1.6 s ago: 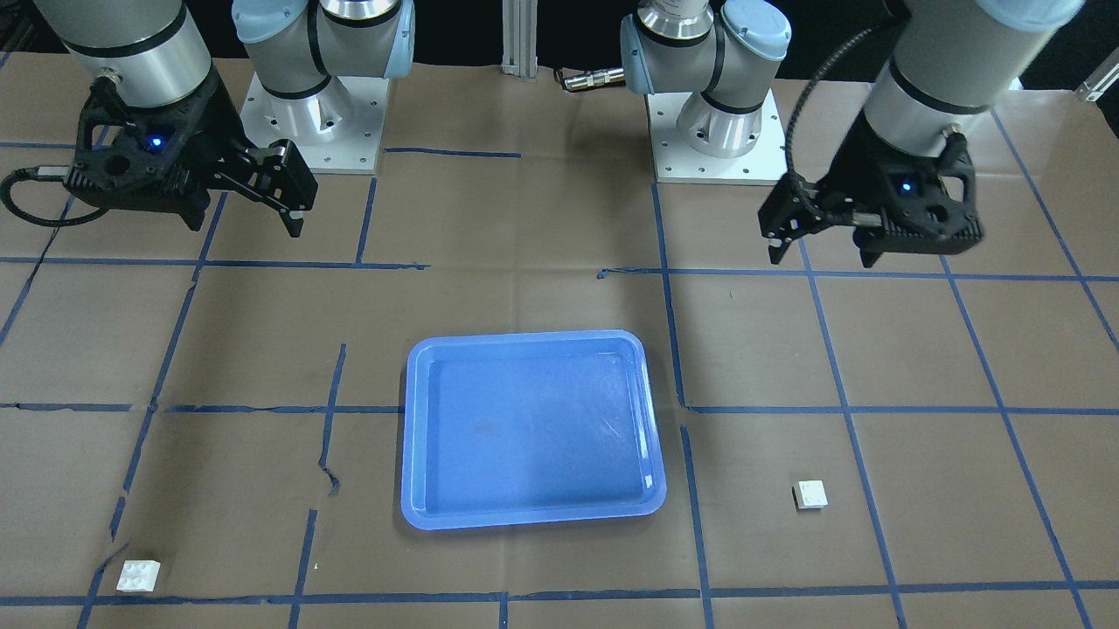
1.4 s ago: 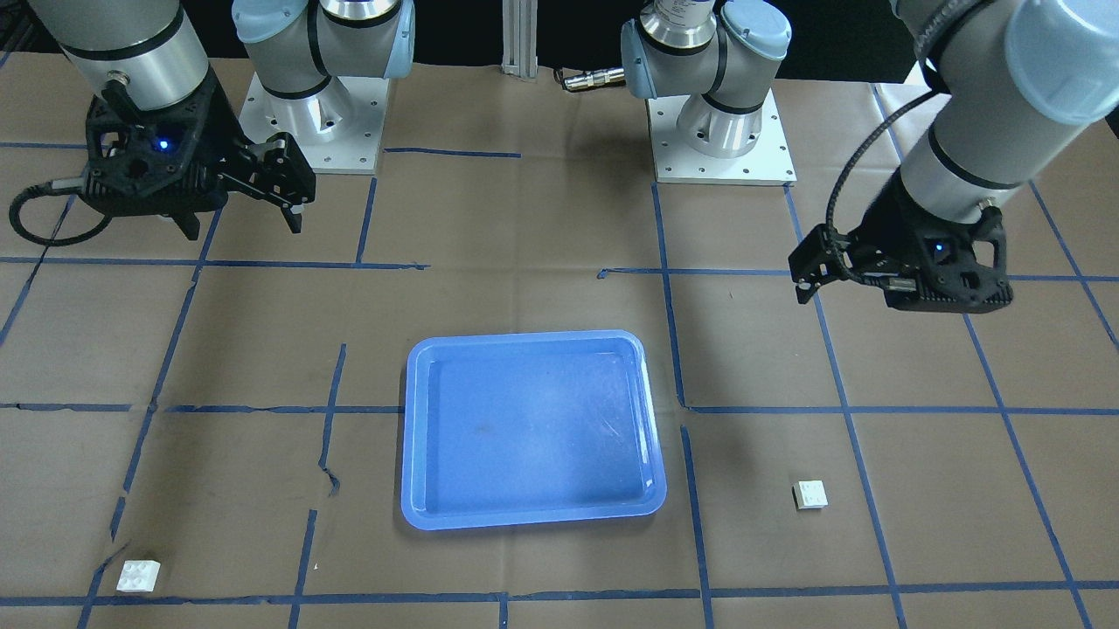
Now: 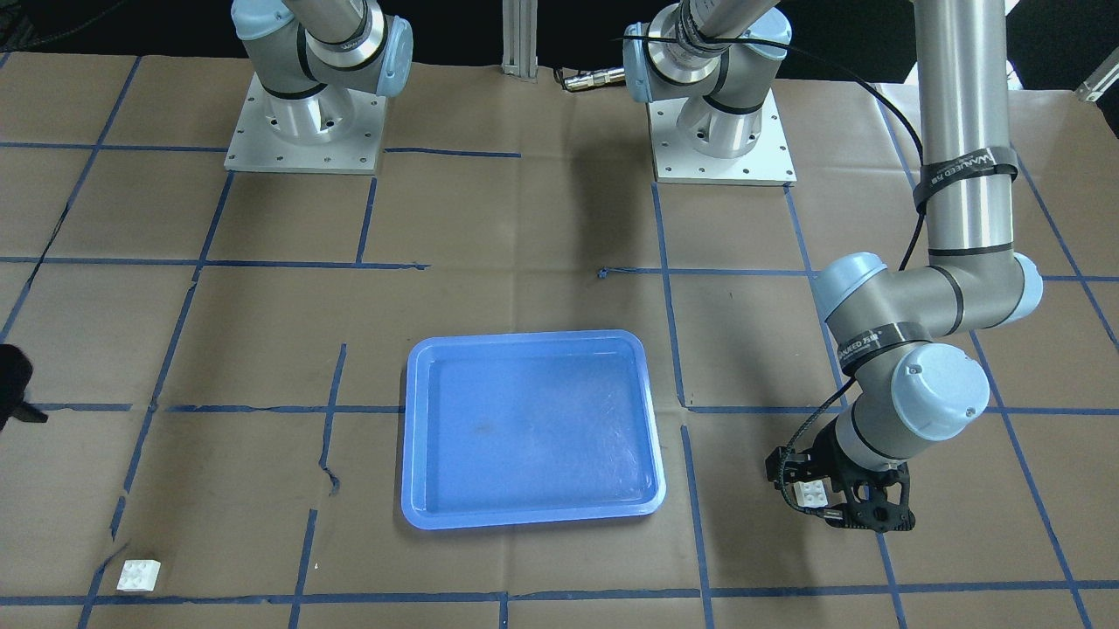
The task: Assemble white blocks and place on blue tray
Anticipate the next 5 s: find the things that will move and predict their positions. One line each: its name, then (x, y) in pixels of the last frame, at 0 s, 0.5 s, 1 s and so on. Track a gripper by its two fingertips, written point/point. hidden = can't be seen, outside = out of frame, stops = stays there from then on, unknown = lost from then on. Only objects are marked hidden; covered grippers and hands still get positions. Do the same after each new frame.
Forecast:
white block: (809, 494) (811, 500) (707, 466) (599, 431) (547, 410) stops
white block: (138, 575) (138, 575) (138, 575) (138, 575) (138, 575) (138, 575) (129, 573) (118, 572) (172, 523) (246, 460) (335, 435)
robot's left gripper: (833, 485)/(777, 483) (820, 493)/(795, 491) (775, 488)/(749, 481) (607, 441)/(589, 424) (552, 420)/(546, 398) (549, 415)/(551, 393) (551, 416)/(552, 393) (552, 429)/(554, 372) (605, 353)/(598, 287) (677, 248)/(640, 184) (747, 227)/(666, 196)
robot's right gripper: (43, 418)/outside (1, 498)/outside (44, 529)/(13, 620) (104, 547)/outside (138, 545)/(114, 623) (141, 541)/(119, 617) (140, 563)/(131, 594) (125, 562)/(115, 593) (126, 522)/(117, 554) (231, 446)/(229, 475) (354, 414)/(354, 441)

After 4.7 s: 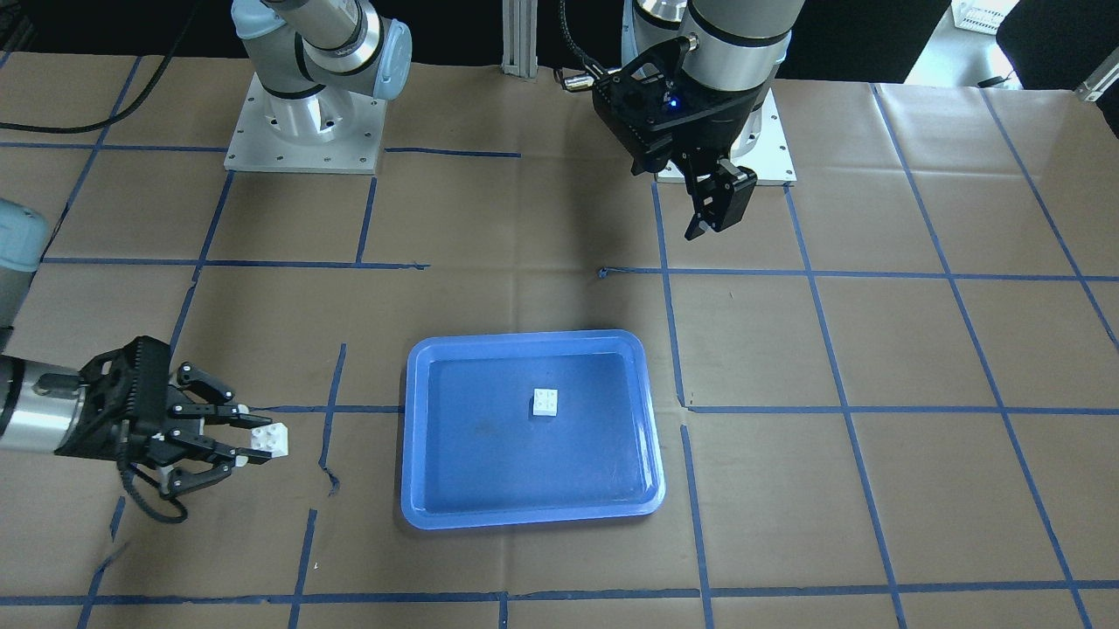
white block: (269, 440) (364, 432) (459, 424) (504, 418) (513, 411) (517, 406) stops
robot's left gripper: (692, 236)/(641, 178) (768, 224)/(681, 207) (797, 225)/(708, 223) (807, 229)/(720, 229) stops
robot's right gripper: (270, 429)/(269, 457) (390, 411)/(391, 436) (482, 405)/(482, 428) (502, 408)/(500, 431) (514, 400)/(512, 422) (520, 395)/(519, 417) stops

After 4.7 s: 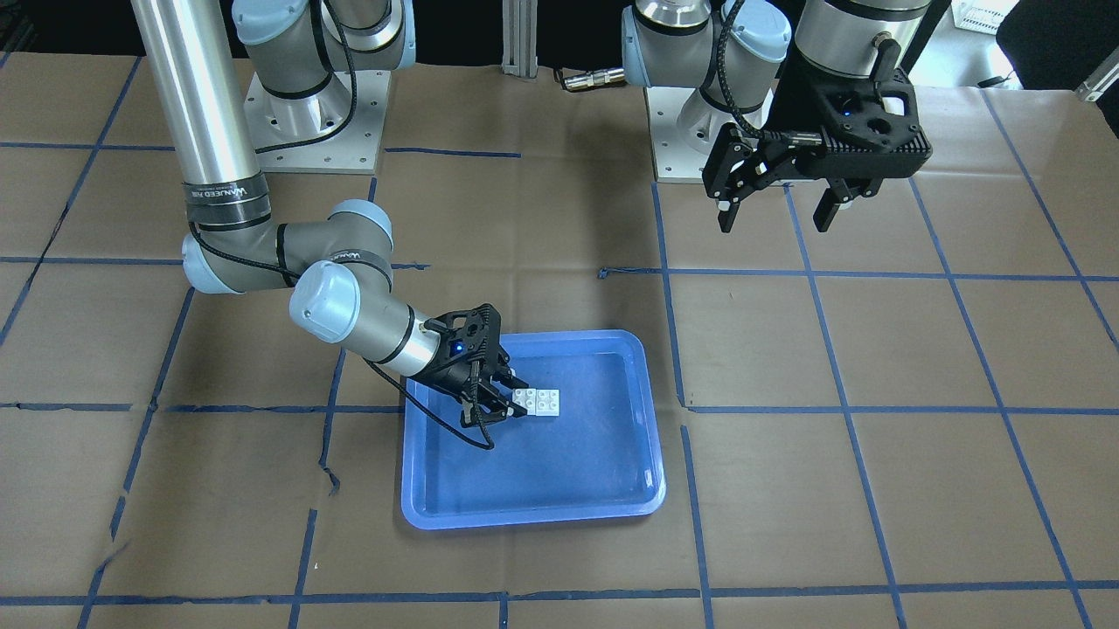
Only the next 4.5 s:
robot's right gripper: (523, 390)/(522, 412) (523, 390)/(522, 415) (521, 376)/(515, 427) (518, 393)/(508, 453) (494, 409)/(473, 476) (399, 371)/(350, 436) (299, 317)/(209, 341) (286, 257)/(191, 258) (299, 247)/(204, 245) (303, 249)/(208, 247)

